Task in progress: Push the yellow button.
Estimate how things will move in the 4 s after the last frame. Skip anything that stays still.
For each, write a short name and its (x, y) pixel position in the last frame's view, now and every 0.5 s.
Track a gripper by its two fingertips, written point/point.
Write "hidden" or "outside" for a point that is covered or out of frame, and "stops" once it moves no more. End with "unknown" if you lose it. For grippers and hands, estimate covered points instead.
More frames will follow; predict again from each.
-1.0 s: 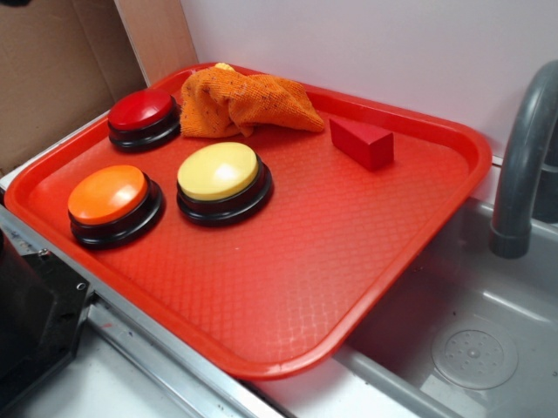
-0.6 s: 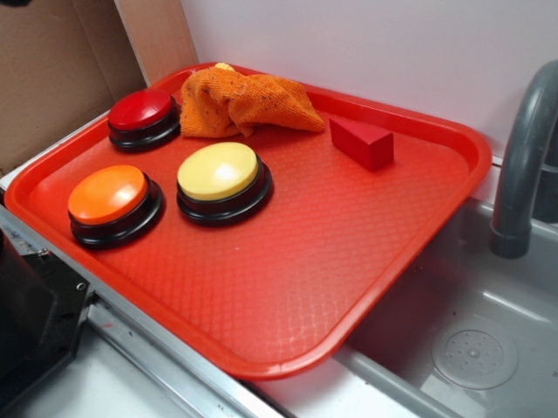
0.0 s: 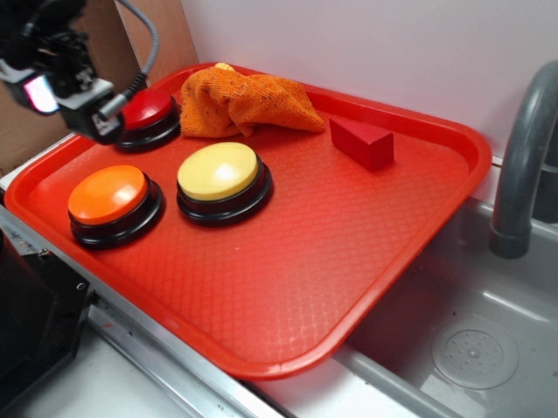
robot's right gripper: (70, 126)/(115, 149) (89, 127)/(128, 158) (108, 127)/(145, 159) (186, 142)/(221, 176) (219, 150)/(258, 180) (191, 138)/(230, 166) (169, 130)/(207, 156) (158, 121)/(195, 144) (151, 92)/(188, 113)

